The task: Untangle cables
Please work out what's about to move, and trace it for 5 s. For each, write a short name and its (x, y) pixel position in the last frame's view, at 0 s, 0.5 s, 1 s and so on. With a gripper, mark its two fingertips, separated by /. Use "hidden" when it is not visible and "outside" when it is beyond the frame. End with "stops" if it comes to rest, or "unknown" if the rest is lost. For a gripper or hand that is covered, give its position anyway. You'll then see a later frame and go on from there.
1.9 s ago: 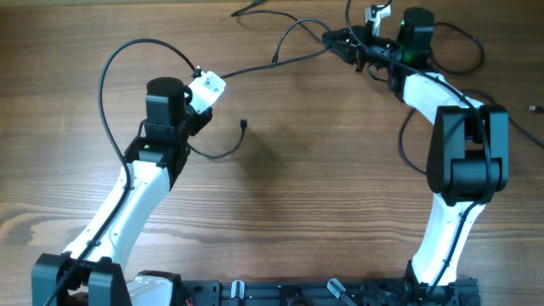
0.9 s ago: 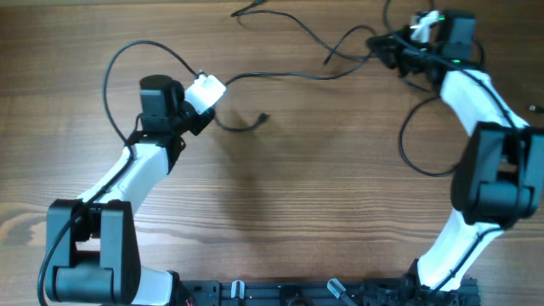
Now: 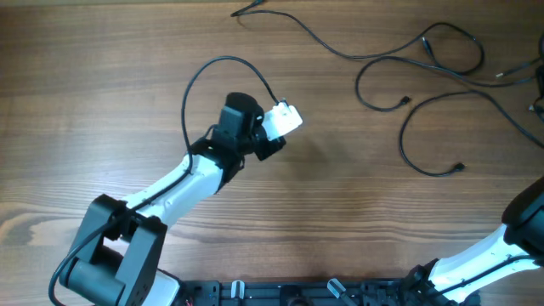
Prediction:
short black cable: (438, 76) (456, 85) (460, 88) (460, 88) (460, 88) (460, 88) (460, 88) (460, 88) (462, 88) (462, 88) (477, 91)
long thin black cable with a kink: (374, 40) (374, 40) (374, 40) (374, 40) (374, 39) (374, 38) (374, 38) (373, 38) (371, 37) (374, 42) (410, 52)
robot's left gripper: (286, 122)/(286, 122) (297, 132)/(297, 132) (297, 132)/(297, 132) (291, 134)/(298, 145) (290, 134)/(298, 146) (290, 134)/(298, 146) (290, 134)/(298, 146) (291, 134)/(298, 145) (291, 131)/(300, 145) (284, 122)/(307, 154) (284, 122)/(307, 154)
robot's right gripper: outside outside outside (449, 33)/(476, 54) (445, 48)/(469, 70) (450, 39)/(474, 60) (446, 49)/(472, 69) (498, 66)/(525, 90) (430, 49)/(460, 62) (457, 61)/(492, 75) (517, 87)/outside

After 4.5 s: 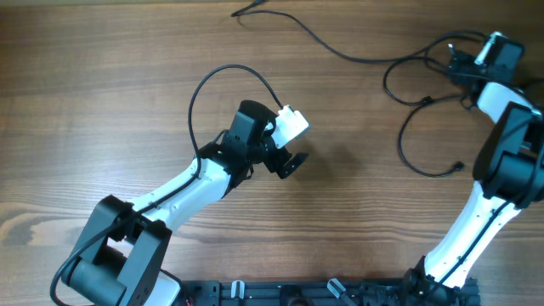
short black cable: (462, 88) (477, 91) (485, 92) stops
long thin black cable with a kink: (374, 42) (410, 52) (416, 53) stops
robot's left gripper: (284, 122)/(307, 154) (284, 122)/(307, 154) (284, 122)/(307, 153) (264, 109)/(301, 115) (254, 123)/(291, 128) (246, 125)/(284, 128) (142, 128)/(184, 122) (144, 163)/(183, 157) stops
robot's right gripper: (457, 61)/(492, 75) (517, 87)/outside (525, 60)/outside (396, 46)/(437, 52) (359, 54)/(400, 54) (359, 54)/(400, 54) (360, 54)/(400, 54) (360, 54)/(400, 55) (360, 54)/(400, 54) (361, 52)/(402, 52) (375, 88)/(417, 83)

